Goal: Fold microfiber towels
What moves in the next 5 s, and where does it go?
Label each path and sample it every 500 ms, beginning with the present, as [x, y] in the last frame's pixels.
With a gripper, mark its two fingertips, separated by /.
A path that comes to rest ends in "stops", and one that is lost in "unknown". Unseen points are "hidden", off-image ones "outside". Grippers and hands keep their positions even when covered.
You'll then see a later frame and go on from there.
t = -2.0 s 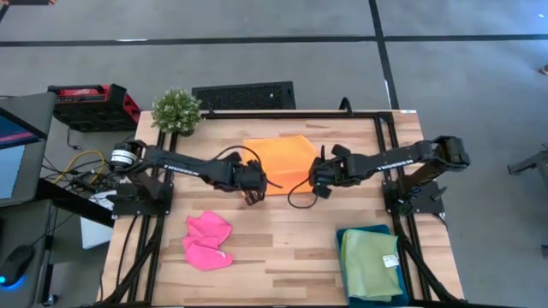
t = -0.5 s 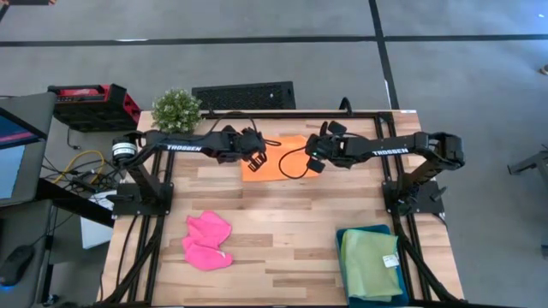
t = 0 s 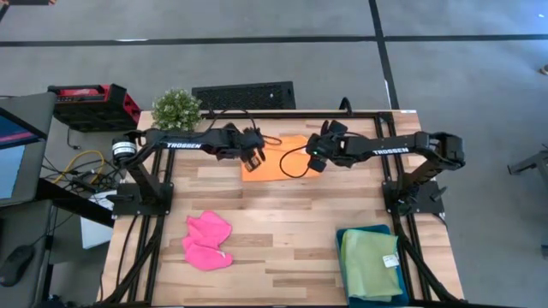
orange microfiber towel: [279, 158] [279, 158] [279, 158] [279, 158] [289, 157] [297, 157] [308, 157] stops
robot's left gripper: [244, 143]/[249, 150] [249, 178]/[249, 187] [243, 172]/[244, 180] [244, 174]/[244, 175] [263, 165]/[263, 165] [285, 155]/[285, 155] [307, 147]/[307, 147] [318, 149]/[318, 149] [320, 149]/[319, 151] [321, 149]/[319, 155] [296, 159]/[294, 166]
robot's right gripper: [316, 146]/[322, 135] [317, 163]/[321, 150] [316, 168]/[320, 155] [319, 167]/[323, 154] [325, 161]/[331, 148] [326, 161]/[332, 148] [330, 160]/[336, 147] [334, 157]/[341, 145] [334, 157]/[341, 145] [339, 160]/[344, 147] [333, 181]/[331, 167]

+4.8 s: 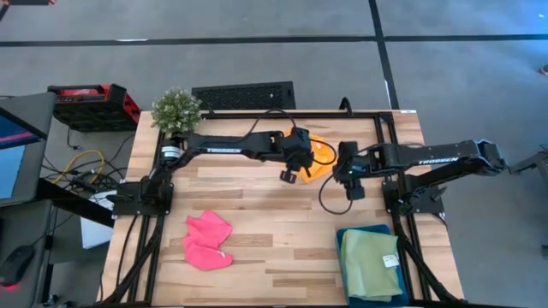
orange microfiber towel: [310, 157] [305, 157] [304, 157] [304, 157] [309, 166] [323, 189] [337, 212] [351, 232] [364, 249] [367, 257] [368, 260]
robot's left gripper: [307, 154]/[305, 161] [289, 165]/[287, 172] [283, 166]/[281, 174] [279, 167]/[278, 175] [274, 171]/[272, 178] [272, 182]/[270, 189] [267, 189]/[266, 197] [267, 191]/[265, 200] [268, 196]/[266, 205] stops
robot's right gripper: [339, 178]/[337, 164] [324, 179]/[320, 167] [322, 174]/[319, 163] [323, 174]/[321, 165] [328, 173]/[328, 172] [340, 183]/[340, 183] [353, 214]/[353, 214] [367, 240]/[367, 240] [377, 278]/[377, 277] [375, 288]/[376, 287] [372, 292]/[373, 282]

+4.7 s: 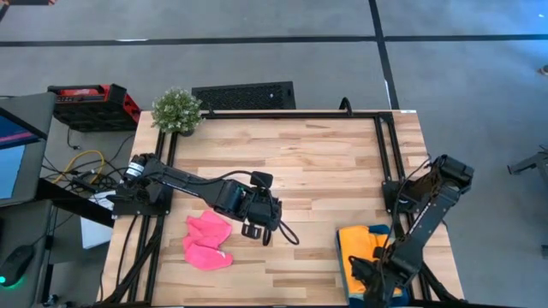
pink microfiber towel: [206, 242] [206, 242] [206, 242] [206, 242] [206, 242] [207, 241] [208, 240] [212, 234] [234, 205] [249, 186] [254, 160]
robot's left gripper: [270, 200]/[268, 208] [264, 198]/[263, 207] [245, 201]/[245, 210] [226, 212]/[227, 220] [208, 210]/[211, 216] [202, 205]/[205, 211] [204, 207]/[206, 213] [214, 204]/[214, 204] [235, 183]/[235, 183] [244, 153]/[244, 153] [254, 129]/[254, 129]
robot's right gripper: [374, 290]/[374, 286] [376, 296]/[378, 283] [366, 278]/[367, 263] [347, 255]/[345, 239] [340, 245]/[340, 230] [338, 242]/[338, 227] [339, 242]/[338, 227] [332, 232]/[333, 217] [304, 211]/[304, 195] [278, 186]/[281, 171] [272, 174]/[277, 158]

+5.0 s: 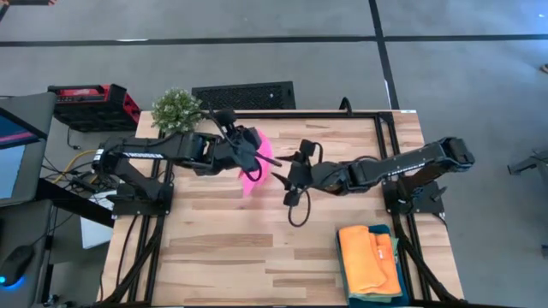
pink microfiber towel: [254, 160] [259, 158] [264, 156] [267, 155] [268, 157] [268, 158] [269, 160] [271, 163] [274, 161] [282, 139] [286, 125]
robot's left gripper: [254, 129]/[254, 129] [264, 129]/[264, 129] [265, 127]/[265, 127] [263, 128]/[263, 128] [261, 128]/[261, 128] [261, 124]/[261, 124] [256, 121]/[256, 121] [245, 127]/[245, 127] [233, 137]/[233, 137] [247, 119]/[247, 119] [250, 123]/[250, 123]
robot's right gripper: [272, 174]/[277, 158] [265, 151]/[273, 137] [261, 143]/[272, 132] [264, 139]/[277, 131] [272, 148]/[283, 139] [272, 158]/[280, 151] [276, 165]/[279, 160] [285, 158]/[285, 158] [304, 146]/[304, 146] [314, 119]/[315, 119] [318, 123]/[318, 123]

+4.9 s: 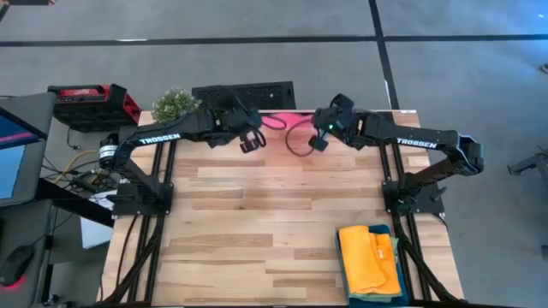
pink microfiber towel: [285, 121] [288, 138] [290, 155] [292, 168] stops
robot's left gripper: [250, 116]/[250, 116] [243, 161]/[243, 161] [241, 184]/[241, 184] [248, 169]/[248, 169] [253, 160]/[253, 160] [253, 154]/[253, 154] [253, 149]/[256, 154] [256, 156]/[259, 162] [256, 156]/[259, 163] [256, 156]/[258, 163] [254, 170]/[255, 177]
robot's right gripper: [318, 114]/[319, 114] [319, 162]/[319, 162] [325, 189]/[325, 189] [329, 175]/[329, 175] [330, 166]/[331, 165] [329, 161]/[332, 157] [328, 168]/[331, 159] [327, 170]/[326, 161] [324, 172]/[323, 163] [319, 167]/[318, 159] [318, 172]/[317, 164]

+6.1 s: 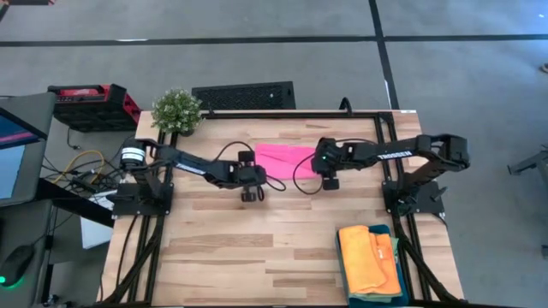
pink microfiber towel: [290, 162] [302, 162] [313, 163] [315, 162] [316, 161] [315, 162] [314, 163] [313, 163] [313, 163] [326, 156] [339, 146]
robot's left gripper: [257, 174]/[257, 174] [275, 164]/[275, 164] [305, 159]/[305, 159] [320, 150]/[320, 150] [321, 150]/[320, 154] [319, 149]/[318, 157] [302, 158]/[300, 166] [295, 160]/[293, 168] stops
robot's right gripper: [317, 171]/[317, 163] [325, 161]/[326, 153] [337, 164]/[339, 156] [340, 165]/[342, 157] [340, 165]/[342, 157] [339, 175]/[339, 166] [330, 176]/[329, 168] [327, 172]/[326, 164] [327, 168]/[327, 167] [342, 152]/[342, 152] [362, 142]/[362, 142]

